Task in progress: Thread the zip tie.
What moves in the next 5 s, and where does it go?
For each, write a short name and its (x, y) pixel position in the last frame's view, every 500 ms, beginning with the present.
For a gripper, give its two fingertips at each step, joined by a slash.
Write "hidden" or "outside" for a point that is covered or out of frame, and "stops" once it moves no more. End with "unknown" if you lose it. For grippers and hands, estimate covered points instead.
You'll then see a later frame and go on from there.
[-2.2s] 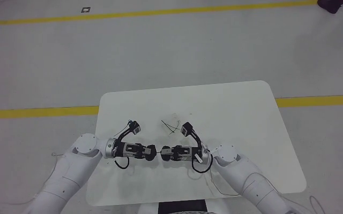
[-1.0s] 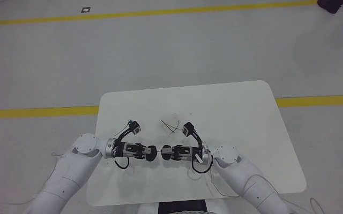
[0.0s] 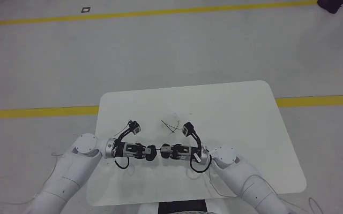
black zip tie: (159, 149) (157, 151) (156, 153) (155, 154) (155, 153) (153, 151) (151, 147) (150, 147) (149, 146) (147, 144) (144, 143)
robot's left gripper: (157, 153)/(157, 152) (157, 153)/(157, 152) (157, 153)/(157, 152) (157, 153)/(157, 153) (156, 153)/(156, 153) (156, 153)/(156, 153) (151, 145)/(150, 145) (151, 145)/(150, 145) (151, 145)/(150, 145) (147, 142)/(147, 142) (145, 143)/(145, 143)
robot's right gripper: (160, 149)/(160, 150) (159, 151)/(159, 151) (158, 153)/(158, 153) (157, 154)/(157, 154) (159, 150)/(159, 154) (167, 143)/(166, 154) (167, 143)/(166, 154) (167, 143)/(166, 154) (167, 143)/(166, 154) (167, 143)/(166, 154) (164, 141)/(165, 151)

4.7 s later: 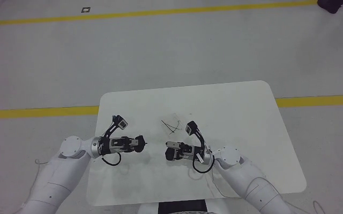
robot's right gripper: (167, 143)/(166, 154) (158, 135)/(167, 144) (155, 130)/(173, 138) (155, 121)/(177, 123) (151, 126)/(175, 124) (153, 128)/(174, 124) (161, 127)/(172, 125) (163, 126)/(170, 125) (165, 127)/(173, 125) (169, 126)/(177, 124) (167, 129)/(173, 128)

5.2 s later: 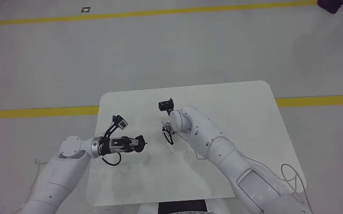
black zip tie: (167, 127) (167, 128) (166, 128) (166, 128) (165, 127) (165, 126) (165, 126) (166, 127) (163, 131) stops
robot's right gripper: (165, 130)/(172, 128) (166, 131)/(171, 130) (168, 129)/(168, 129) (164, 131)/(172, 129) (162, 130)/(169, 128) (164, 129)/(166, 128) (165, 126)/(165, 126) (164, 128)/(164, 128) (161, 133)/(161, 133) stops

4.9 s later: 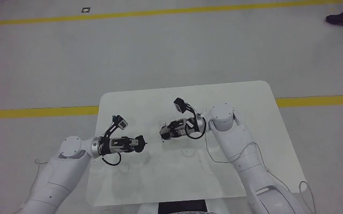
black zip tie: (144, 143) (144, 143) (144, 143) (144, 143) (144, 143) (144, 143) (145, 142) (147, 140) (151, 137) (155, 135) (157, 134)
robot's left gripper: (145, 143)/(145, 143) (145, 143)/(145, 143) (145, 143)/(145, 143) (145, 143)/(145, 143) (145, 143)/(145, 143) (145, 143)/(145, 143) (145, 143)/(145, 143) (147, 139)/(147, 139) (154, 132)/(154, 132) (157, 132)/(157, 132) (159, 134)/(159, 134)

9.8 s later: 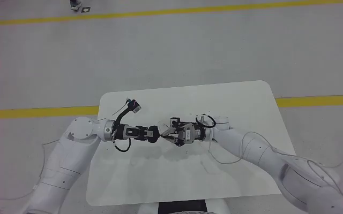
black zip tie: (158, 135) (158, 135) (158, 135) (158, 135) (158, 135) (158, 135) (158, 135) (151, 128) (141, 121) (136, 116) (134, 113)
black zip tie: (161, 136) (160, 137) (160, 137) (162, 137) (164, 137) (165, 136) (165, 136) (156, 127) (142, 115) (135, 107) (132, 102)
robot's left gripper: (160, 135)/(160, 135) (160, 135)/(160, 135) (160, 135)/(160, 135) (160, 135)/(160, 135) (160, 135)/(160, 135) (160, 135)/(160, 135) (160, 135)/(160, 135) (157, 128)/(157, 128) (140, 118)/(140, 118) (140, 117)/(140, 117) (134, 111)/(134, 111)
robot's right gripper: (161, 136)/(161, 136) (160, 139)/(160, 139) (159, 138)/(159, 139) (159, 135)/(159, 141) (164, 115)/(164, 146) (167, 110)/(165, 145) (180, 114)/(177, 141) (183, 112)/(180, 134) (181, 117)/(183, 126) (176, 122)/(181, 125) (165, 122)/(178, 113)

